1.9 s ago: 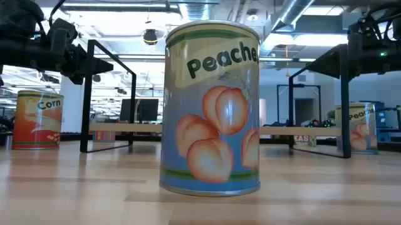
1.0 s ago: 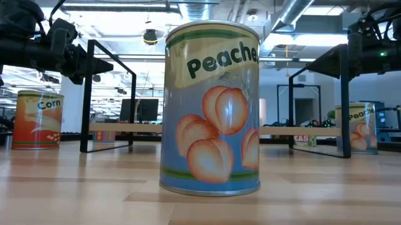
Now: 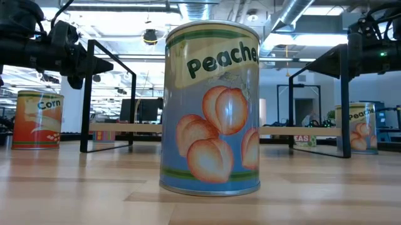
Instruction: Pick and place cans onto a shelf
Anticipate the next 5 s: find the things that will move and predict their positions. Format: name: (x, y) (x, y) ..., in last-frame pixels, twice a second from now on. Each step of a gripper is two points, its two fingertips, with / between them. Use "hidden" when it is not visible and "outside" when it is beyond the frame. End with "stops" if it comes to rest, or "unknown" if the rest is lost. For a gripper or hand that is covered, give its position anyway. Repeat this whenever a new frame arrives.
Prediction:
small pink and blue can: (104, 131) (104, 131) (104, 131) (104, 131) (104, 131) (104, 131) (105, 131) (110, 111) (131, 83) (160, 76) (162, 100)
robot's left gripper: (113, 69)/(113, 69) (113, 35)/(113, 35) (128, 66)/(128, 66) (104, 105)/(104, 105) (104, 113)/(106, 113) (104, 117)/(104, 118) (107, 124)/(107, 126) (102, 122)/(102, 122) (131, 66)/(131, 66) (164, 64)/(164, 64) (162, 96)/(162, 96)

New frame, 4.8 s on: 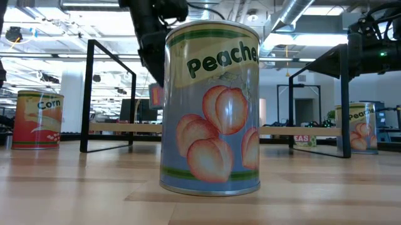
small pink and blue can: (163, 96) (161, 104) (159, 112) stops
robot's left gripper: (162, 87)/(162, 87) (161, 101)/(161, 101) (162, 102)/(162, 102) (169, 86)/(169, 85) (182, 43)/(182, 43) (160, 32)/(160, 32) (156, 34)/(156, 34) (155, 30)/(155, 30) (153, 36)/(153, 36) (151, 43)/(151, 43) (151, 46)/(151, 46)
robot's right gripper: (306, 68)/(306, 69) (306, 68)/(306, 69) (306, 68)/(306, 69) (306, 68)/(306, 69) (306, 68)/(306, 69) (306, 68)/(306, 69) (306, 68)/(306, 69) (308, 43)/(308, 44) (309, 48)/(309, 48) (362, 79)/(362, 80) (361, 91)/(360, 90)

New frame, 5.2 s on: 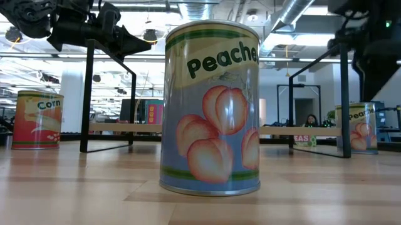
peaches can: (357, 128) (356, 128) (359, 123) (340, 76) hidden hidden hidden hidden hidden hidden hidden
robot's right gripper: (365, 101)/(363, 100) (362, 105)/(360, 104) (360, 95)/(360, 95) (340, 53)/(340, 53) (285, 36)/(285, 36) (223, 75)/(223, 75) (210, 78)/(210, 78) stops

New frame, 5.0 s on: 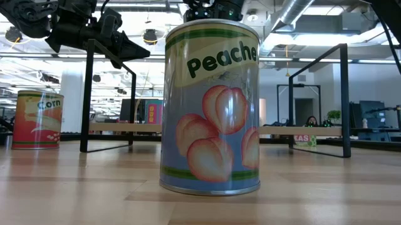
robot's right gripper: (209, 78)/(208, 78) (207, 77)/(206, 77) (206, 81)/(205, 81) (203, 77)/(201, 77) (221, 39)/(221, 39) (228, 47)/(228, 47) (214, 85)/(215, 85) (209, 101)/(210, 101) (211, 110)/(211, 109) (212, 112)/(212, 112) (223, 96)/(223, 96)

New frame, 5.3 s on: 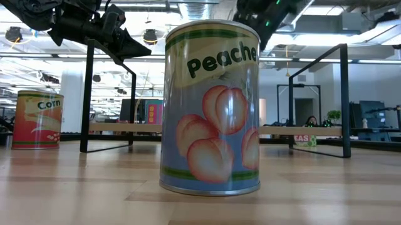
robot's right gripper: (234, 67)/(234, 67) (239, 62)/(239, 62) (237, 57)/(237, 57) (234, 60)/(234, 60) (232, 66)/(232, 66) (231, 83)/(231, 83) (232, 81)/(232, 81) (229, 72)/(229, 74) (248, 43)/(248, 44) (268, 39)/(268, 39) (295, 71)/(295, 71)

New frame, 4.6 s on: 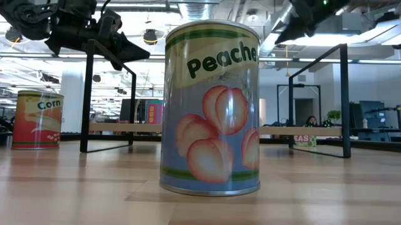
small green peas can: (305, 136) (305, 136) (305, 136) (305, 136) (303, 136) (303, 136) (302, 136) (302, 136) (297, 86) (288, 56) (273, 74)
robot's right gripper: (274, 42)/(274, 42) (297, 76)/(297, 76) (296, 107)/(297, 107) (295, 125)/(301, 125) (295, 125)/(300, 124) (294, 124)/(300, 123) (296, 125)/(300, 124) (299, 135)/(302, 134) (301, 89)/(301, 89) (270, 23)/(270, 23) (261, 58)/(261, 58)

